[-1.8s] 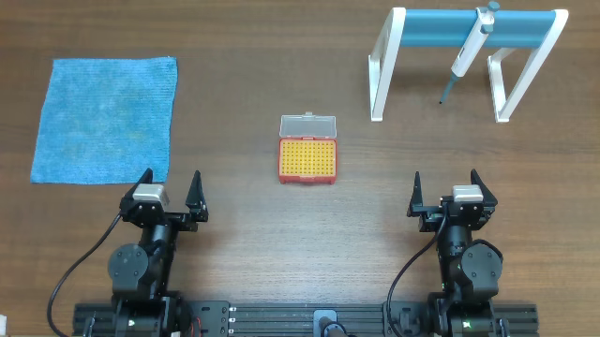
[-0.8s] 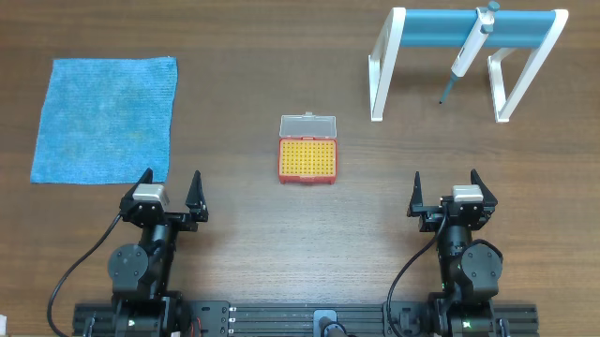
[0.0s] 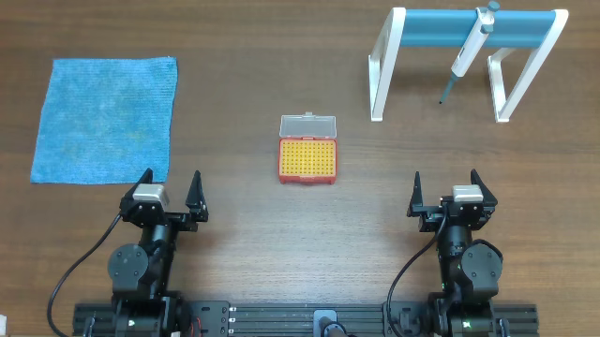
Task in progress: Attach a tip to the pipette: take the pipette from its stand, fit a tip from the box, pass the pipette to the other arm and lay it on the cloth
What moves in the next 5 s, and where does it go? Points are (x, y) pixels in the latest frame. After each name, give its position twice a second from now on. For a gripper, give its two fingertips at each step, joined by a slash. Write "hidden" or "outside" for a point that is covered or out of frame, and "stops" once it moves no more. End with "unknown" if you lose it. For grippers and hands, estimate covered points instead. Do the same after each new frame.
white and blue pipette: (472, 49) (472, 49) (472, 49) (472, 49) (472, 49) (472, 49) (472, 49) (472, 49) (472, 49) (454, 50) (427, 76)
robot's right gripper: (419, 173)/(470, 171) (419, 173)/(470, 171) (419, 173)/(470, 171) (421, 168)/(471, 167) (438, 104)/(488, 107) (437, 55)/(484, 58) (445, 44)/(492, 49) (465, 46)/(471, 47) (465, 46)/(471, 47) (477, 36)/(483, 37) (397, 65)/(404, 64)

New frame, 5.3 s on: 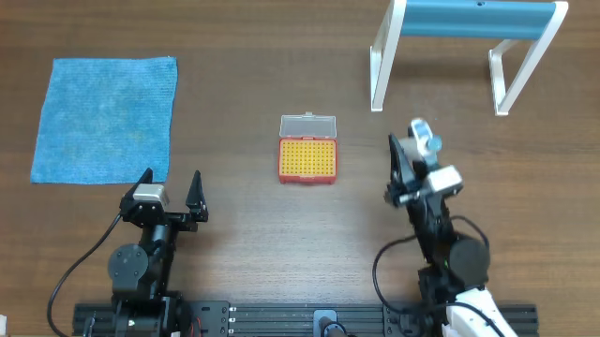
white and blue pipette: (418, 148) (355, 150) (311, 122) (309, 121) (307, 120) (306, 120) (305, 121) (304, 120) (304, 119) (306, 116) (307, 105)
robot's right gripper: (397, 129)/(403, 127) (334, 143)/(340, 139) (294, 118)/(299, 114) (291, 121)/(295, 117) (293, 119)/(297, 115) (294, 122)/(298, 118) (294, 123)/(298, 119) (293, 122)/(297, 119) (292, 122)/(296, 118) (294, 120)/(298, 116) (293, 99)/(298, 95)

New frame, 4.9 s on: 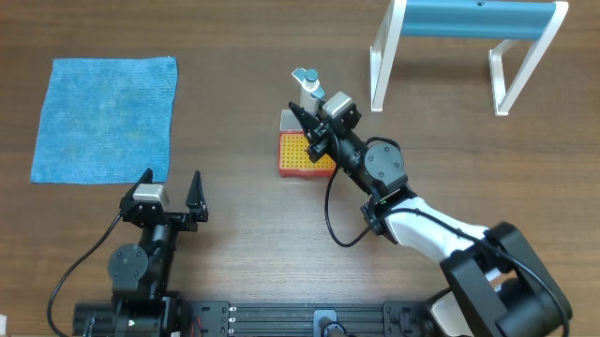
white and blue pipette: (310, 103) (292, 112) (280, 110) (280, 108) (277, 125) (277, 133) (284, 127) (284, 129) (283, 133) (282, 137) (257, 140)
yellow pipette tip: hidden (324, 186) (298, 198) (292, 197) (290, 217) (292, 227) (292, 222) (293, 224) (294, 228) (295, 232) (284, 222)
robot's left gripper: (151, 166)/(195, 169) (151, 166)/(195, 169) (151, 166)/(195, 169) (200, 173)/(209, 172) (198, 165)/(185, 157) (239, 100)/(240, 93) (273, 88)/(273, 90) (280, 106)/(275, 115) (291, 107)/(286, 118) (293, 111)/(293, 112) (277, 100)/(277, 100)
robot's right gripper: (295, 98)/(300, 95) (286, 127)/(291, 124) (267, 121)/(273, 118) (266, 118)/(271, 115) (265, 140)/(270, 138) (262, 146)/(267, 144) (265, 141)/(270, 138) (282, 132)/(286, 131) (271, 145)/(275, 144) (265, 153)/(268, 151) (277, 148)/(302, 142)

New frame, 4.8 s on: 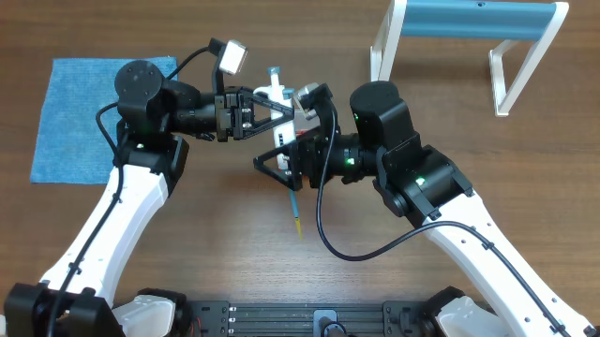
white and blue pipette: (284, 134) (215, 150) (76, 117) (79, 100) (95, 106) (100, 111) stops
yellow pipette tip: (299, 228) (262, 213) (139, 184) hidden hidden hidden hidden hidden (94, 175) (94, 175) hidden
robot's left gripper: (294, 106)/(293, 107) (220, 117)/(221, 112) (62, 107)/(67, 100) (59, 65)/(67, 63) (103, 87)/(110, 87) (103, 87)/(110, 87) (97, 87)/(118, 87) (78, 83)/(116, 75) outside (28, 153)/(103, 153) (124, 165)/(171, 156)
robot's right gripper: (256, 161)/(280, 150) (310, 122)/(330, 120) (313, 124)/(332, 124) (340, 129)/(369, 144) (347, 124)/(376, 144) (348, 124)/(376, 144) (348, 124)/(376, 144) (351, 104)/(380, 122) (391, 94)/(429, 108) (455, 185)/(503, 190) (497, 249)/(546, 260)

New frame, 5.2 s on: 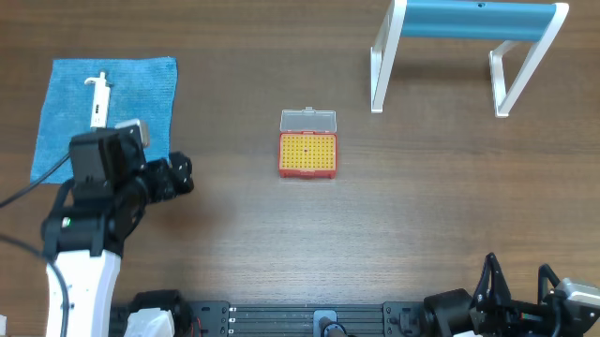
robot's left gripper: (143, 165)/(187, 154) (182, 135)/(219, 133) (151, 148)/(199, 153) (132, 168)/(187, 176) (134, 160)/(187, 165) (152, 165)/(201, 171) stops
robot's right gripper: (494, 254)/(543, 265) (493, 256)/(541, 267) (493, 256)/(541, 267) (493, 255)/(542, 267) (493, 255)/(542, 267) (493, 255)/(542, 267) (493, 255)/(542, 267) (493, 255)/(542, 267) (462, 155)/(507, 161) (426, 169)/(466, 171) (423, 173)/(462, 175)

